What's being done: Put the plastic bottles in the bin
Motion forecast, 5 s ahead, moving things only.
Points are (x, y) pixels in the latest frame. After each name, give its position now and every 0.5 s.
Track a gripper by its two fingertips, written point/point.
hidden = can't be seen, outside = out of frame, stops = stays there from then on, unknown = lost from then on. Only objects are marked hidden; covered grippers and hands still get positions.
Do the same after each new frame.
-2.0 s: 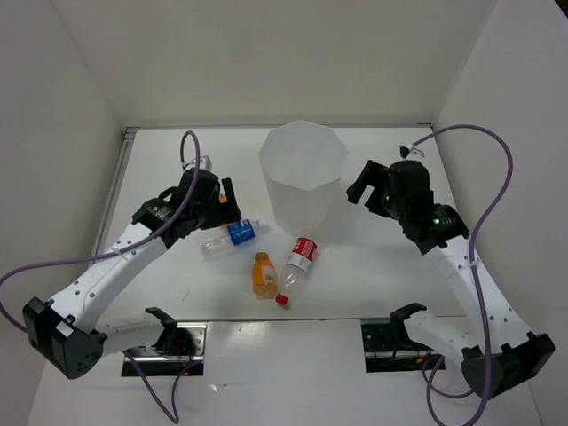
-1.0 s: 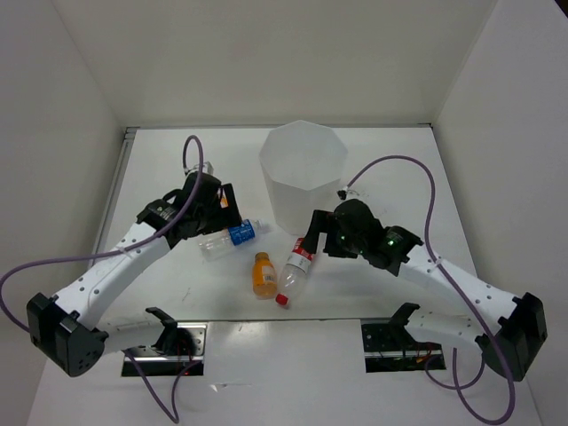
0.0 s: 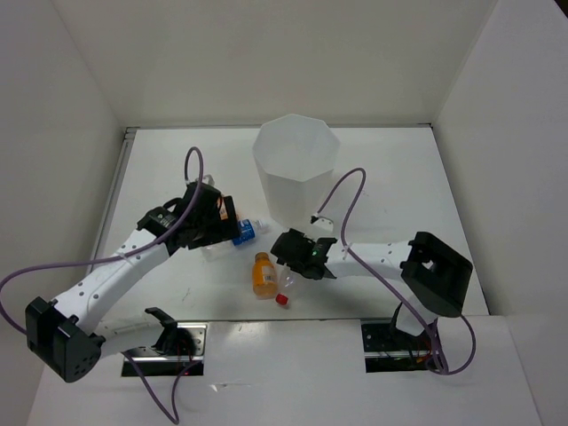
clear bottle with red label: (296, 271) (307, 261) (381, 204) (345, 129) (314, 115) (302, 164) (315, 178) (313, 178) hidden hidden (310, 178)
orange juice bottle: (264, 275) (264, 275) (264, 275) (264, 275) (264, 273) (259, 255) (249, 205) (303, 115) (302, 155) hidden (303, 176)
robot's left gripper: (210, 240)/(240, 233) (223, 248)/(252, 244) (245, 262)/(274, 262) (250, 267)/(279, 265) (255, 272)/(276, 271) (250, 252)/(272, 250) (239, 183)/(263, 178) (301, 100)/(330, 102) (288, 108)/(323, 113) (189, 179)/(223, 171) (154, 254)/(181, 232)
robot's right gripper: (286, 256)/(310, 265) (303, 246)/(320, 254) (375, 190)/(392, 203) (334, 114)/(354, 122) (301, 102)/(326, 107) (293, 108)/(328, 114) (362, 109)/(394, 125) (370, 129)/(400, 146) (362, 133)/(393, 147) (283, 155)/(315, 141) (212, 250)/(223, 219)

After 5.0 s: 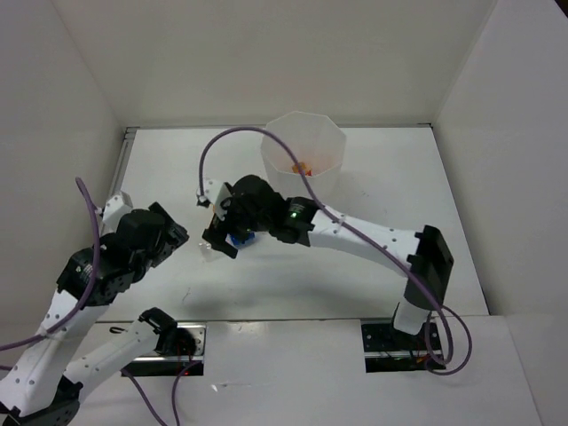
clear bottle with blue label: (233, 237) hidden hidden (248, 257) (268, 181) (294, 141) (284, 162) stops
orange juice bottle: (225, 212) (225, 212) (225, 212) (225, 212) (225, 212) (225, 212) (225, 212) (225, 212) (224, 210) (218, 133) (297, 103)
robot's left gripper: (155, 251)/(182, 229) (151, 259)/(176, 235) (151, 258)/(178, 235) (153, 255)/(179, 232) (173, 237)/(201, 217) (184, 217)/(211, 199) (189, 205)/(214, 188) (204, 209)/(229, 196) (216, 220)/(234, 212) (213, 142)/(234, 132) (290, 105)/(314, 102)
robot's right gripper: (212, 247)/(225, 215) (217, 260)/(224, 230) (220, 263)/(224, 234) (224, 265)/(226, 244) (237, 192)/(249, 163) (273, 118)/(293, 101) (288, 114)/(319, 101) (386, 129)/(413, 148) (391, 142)/(416, 162) (394, 140)/(419, 161) (397, 141)/(421, 163)

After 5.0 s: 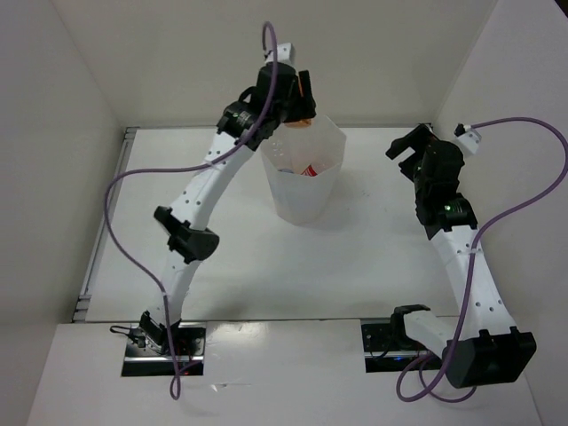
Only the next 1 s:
orange juice bottle: (298, 103) (292, 162) hidden
robot's left gripper: (290, 106)/(314, 103) (284, 116)/(319, 115) (177, 187)/(212, 178)
robot's right gripper: (397, 141)/(421, 163) (399, 149)/(423, 171) (383, 168)/(411, 186)

